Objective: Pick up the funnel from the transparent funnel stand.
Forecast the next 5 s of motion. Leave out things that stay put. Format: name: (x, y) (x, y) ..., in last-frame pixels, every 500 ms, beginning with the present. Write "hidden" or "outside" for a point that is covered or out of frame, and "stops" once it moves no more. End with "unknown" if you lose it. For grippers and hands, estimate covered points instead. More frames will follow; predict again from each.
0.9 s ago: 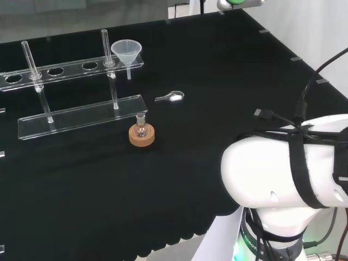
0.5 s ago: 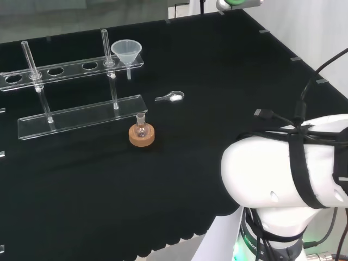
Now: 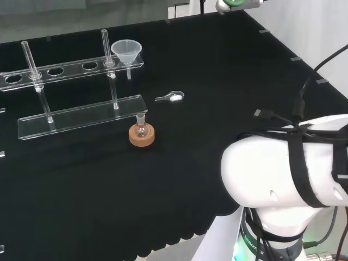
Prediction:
robot's hand: outside outside outside outside outside (101, 14) (103, 26) (109, 36) (110, 40) (110, 45) (112, 47)

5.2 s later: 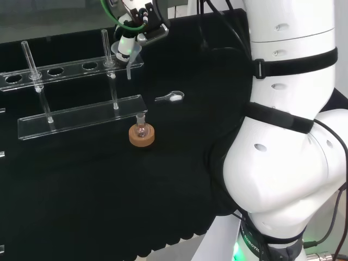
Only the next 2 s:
translucent plastic funnel: (127, 54) (127, 54) (127, 55) (124, 38) (129, 30)
robot's hand: (113, 48) (115, 49) (124, 50) (122, 34) (128, 25)

